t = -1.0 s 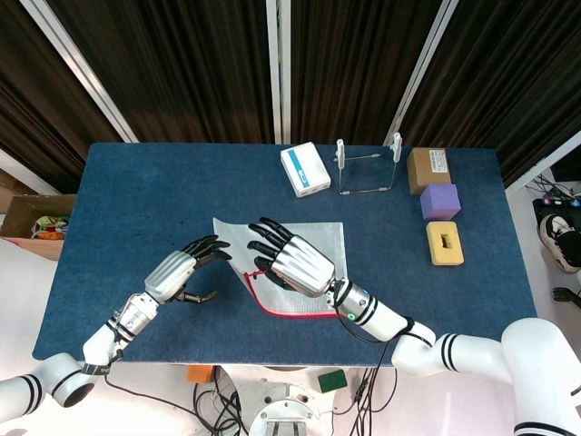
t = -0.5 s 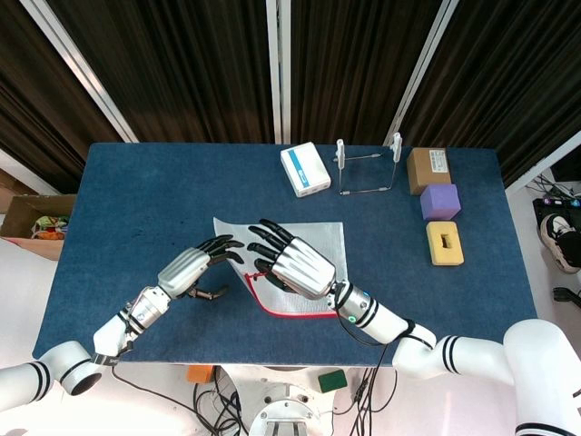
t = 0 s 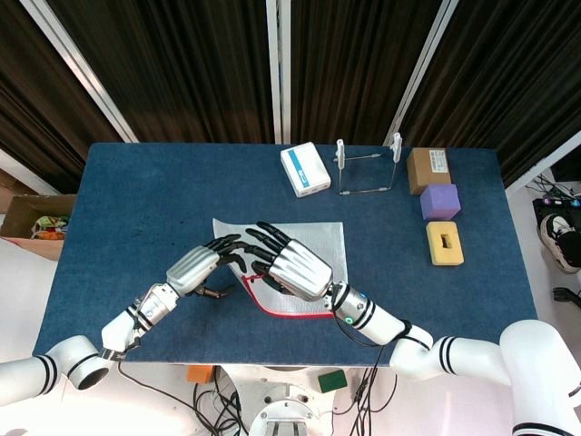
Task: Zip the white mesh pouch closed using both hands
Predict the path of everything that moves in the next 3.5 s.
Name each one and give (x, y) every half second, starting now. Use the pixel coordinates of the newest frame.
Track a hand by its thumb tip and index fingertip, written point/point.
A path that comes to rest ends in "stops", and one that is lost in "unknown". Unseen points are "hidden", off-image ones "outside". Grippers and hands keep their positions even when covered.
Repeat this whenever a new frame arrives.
white mesh pouch with red zipper: (287, 264) (285, 265) (279, 263) (279, 260) (270, 254) (263, 255) (263, 259) (260, 267)
left robot hand: (233, 287)/(245, 271) (232, 280)/(234, 272) (224, 274)/(226, 266) (214, 266)/(218, 257) (196, 256)/(198, 248) (187, 259)/(190, 251) (186, 270)/(188, 253) (172, 288)/(171, 234)
right robot hand: (261, 277)/(254, 268) (260, 278)/(253, 270) (254, 289)/(247, 282) (246, 290)/(243, 282) (283, 292)/(280, 284) (342, 301)/(337, 292) (368, 304)/(358, 288) (397, 289)/(375, 241)

